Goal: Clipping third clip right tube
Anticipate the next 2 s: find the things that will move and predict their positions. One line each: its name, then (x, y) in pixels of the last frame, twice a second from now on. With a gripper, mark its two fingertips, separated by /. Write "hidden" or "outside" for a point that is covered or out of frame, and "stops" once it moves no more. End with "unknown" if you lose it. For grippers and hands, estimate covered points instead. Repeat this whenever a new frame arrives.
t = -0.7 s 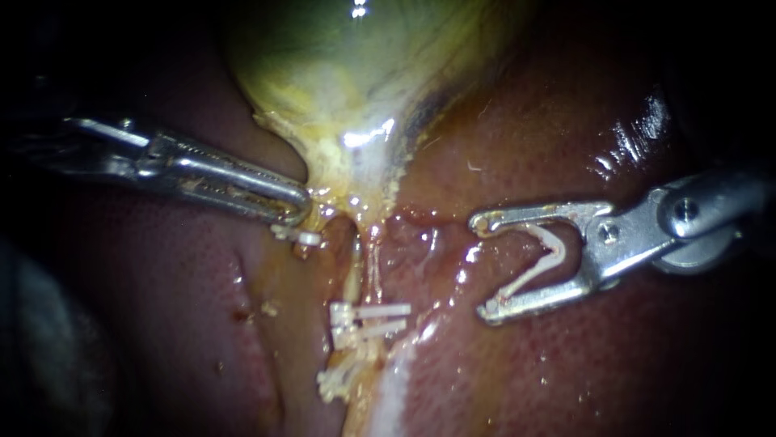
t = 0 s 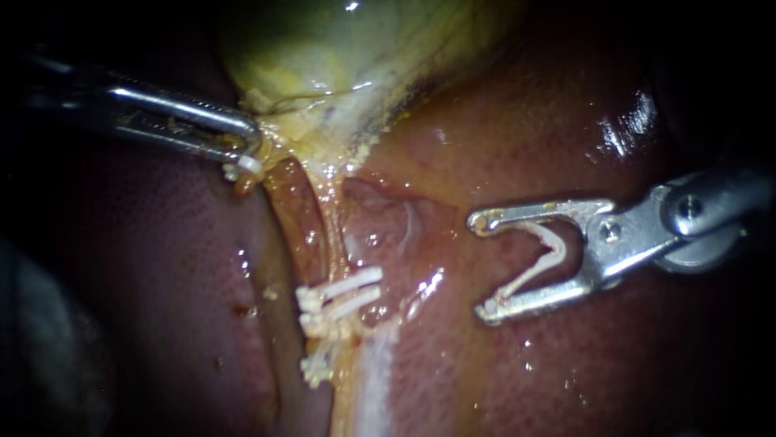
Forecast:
white surgical clip: (527, 261) (438, 239) (381, 223) (346, 210) (325, 203)
left gripper: (259, 129)/(251, 153) (266, 142)/(259, 164) (270, 148)/(263, 170) stops
right gripper: (470, 222)/(479, 314) (392, 208)/(388, 284) (337, 198)/(327, 259) (299, 190)/(287, 238) (276, 186)/(263, 226)

